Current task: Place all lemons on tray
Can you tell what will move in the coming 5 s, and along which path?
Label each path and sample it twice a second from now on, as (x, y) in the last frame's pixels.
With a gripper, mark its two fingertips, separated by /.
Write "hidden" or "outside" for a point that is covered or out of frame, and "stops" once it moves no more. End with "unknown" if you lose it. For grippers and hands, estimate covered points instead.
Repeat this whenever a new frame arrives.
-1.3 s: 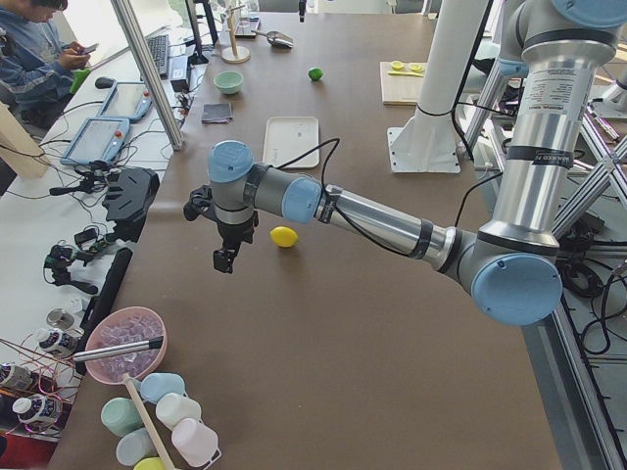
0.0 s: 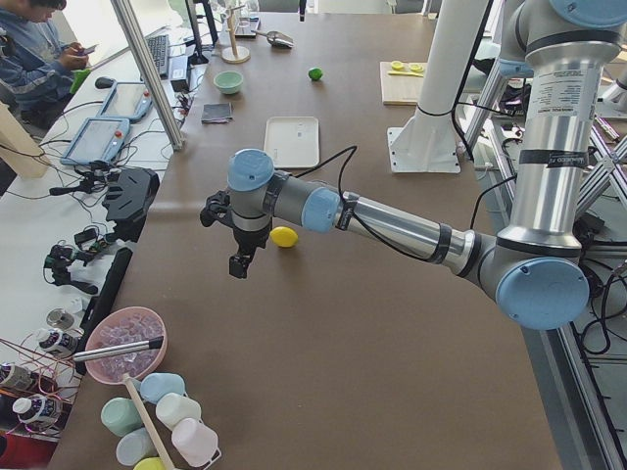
yellow lemon: (284, 237) (284, 237) (284, 237) (284, 237) (284, 236) (284, 235) (284, 230) (287, 203) (290, 175) (293, 159) (294, 156)
robot's left gripper: (243, 275)/(261, 248) (261, 246)/(272, 221) (276, 235)/(284, 213) (281, 238)/(288, 217) (284, 244)/(292, 223) (286, 246)/(295, 227) (284, 244)/(292, 227) (280, 230)/(287, 216) (286, 191)/(291, 177) (294, 159)/(298, 146) (295, 154)/(299, 143)
robot's right gripper: (301, 22)/(302, 14) (301, 22)/(302, 14) (302, 25)/(303, 18) (305, 29)/(305, 22) (306, 33)/(306, 25) (307, 35)/(306, 28) (308, 39)/(307, 31) (308, 49)/(307, 42) (313, 60)/(311, 52) (319, 69)/(317, 61) (321, 77)/(319, 68)

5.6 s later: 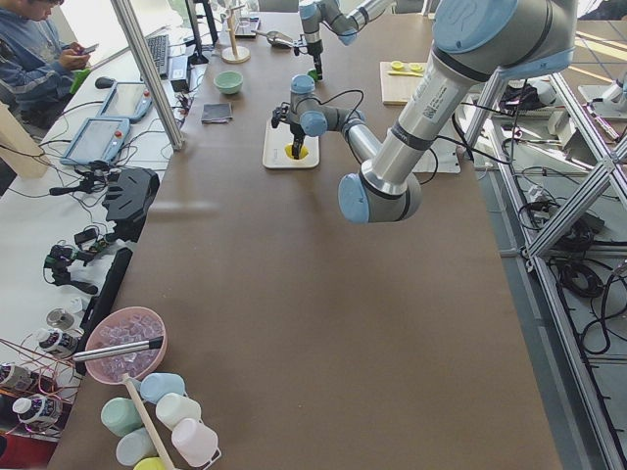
green lemon: (315, 73) hidden (298, 105) (298, 109) (298, 115) (298, 121) stops
robot's left gripper: (296, 159)/(300, 148) (292, 153)/(298, 138) (277, 165)/(284, 148) (260, 184)/(271, 167) (260, 186)/(270, 169) (260, 188)/(270, 170) (250, 208)/(262, 190) (255, 261)/(270, 237) (259, 276)/(273, 251) stops
robot's right gripper: (320, 80)/(319, 75) (311, 80)/(310, 76) (302, 96)/(302, 91) (304, 123)/(304, 117) (303, 126)/(302, 119) (291, 100)/(292, 89) (284, 56)/(283, 46) (298, 23)/(296, 14) (309, 18)/(308, 9) stops

